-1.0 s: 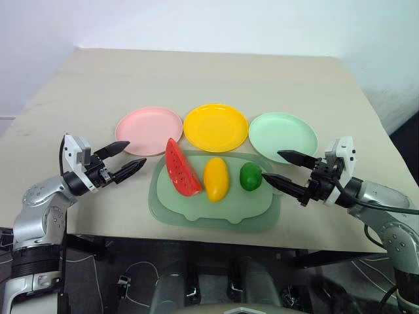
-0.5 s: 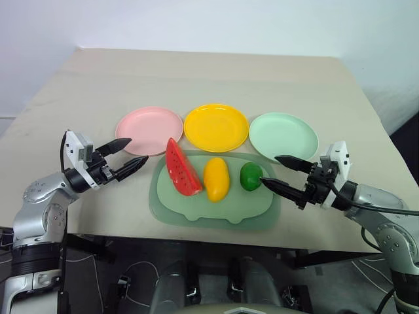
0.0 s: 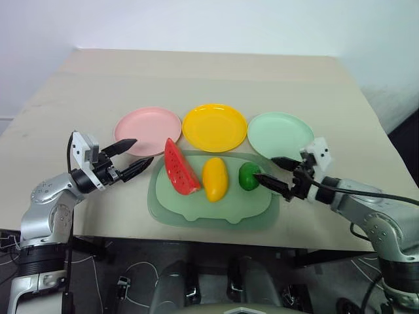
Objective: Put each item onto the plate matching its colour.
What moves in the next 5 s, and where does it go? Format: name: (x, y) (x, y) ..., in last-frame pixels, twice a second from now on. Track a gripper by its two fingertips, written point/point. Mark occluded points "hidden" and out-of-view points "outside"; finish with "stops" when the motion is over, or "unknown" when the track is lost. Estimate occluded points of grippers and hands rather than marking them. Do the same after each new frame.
green lime: (251, 177) (255, 169) (263, 162) (278, 142) (283, 141) hidden (280, 143) (280, 143) (280, 143) (280, 143) (273, 143)
yellow mango: (216, 179) (216, 179) (216, 179) (216, 179) (216, 179) (216, 179) (216, 179) (208, 181) (209, 179) (218, 173) (217, 124)
left gripper: (137, 140)/(154, 157) (140, 141)/(156, 158) (140, 140)/(156, 158) (139, 142)/(156, 160) (137, 143)/(155, 161) (141, 139)/(158, 156) (144, 139)/(162, 156) (147, 143)/(163, 162) (147, 141)/(160, 166) (149, 141)/(162, 166) (156, 134)/(170, 160)
right gripper: (270, 159)/(253, 174) (258, 165)/(238, 177) (265, 155)/(244, 166) (281, 132)/(262, 144) (285, 125)/(267, 137) (248, 130)/(228, 143) (233, 160)/(213, 168) (219, 169)/(200, 177) (216, 171)/(197, 183) (225, 164)/(209, 177) (225, 118)/(209, 129)

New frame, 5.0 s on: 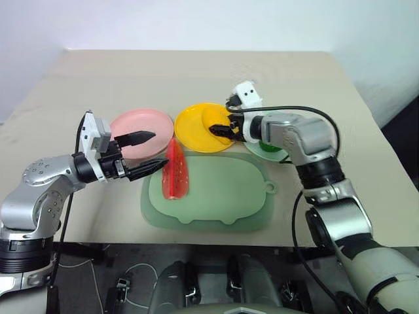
red watermelon slice: (175, 171) (175, 171) (175, 171) (177, 170) (181, 169) (181, 169) (181, 167) (170, 160) (147, 125) (151, 120) (152, 121)
left gripper: (156, 134)/(170, 160) (155, 136)/(170, 160) (154, 143)/(170, 165) (150, 141)/(170, 159) (153, 145)/(176, 156) (167, 148)/(190, 159) (171, 162)/(191, 171) (164, 158)/(177, 163) (140, 126)/(154, 130) (143, 120)/(157, 124) (141, 119)/(160, 125)
right gripper: (225, 118)/(209, 129) (217, 116)/(200, 130) (225, 118)/(207, 135) (241, 133)/(224, 154) (244, 137)/(229, 160) (246, 144)/(231, 168) (249, 142)/(233, 165) stops

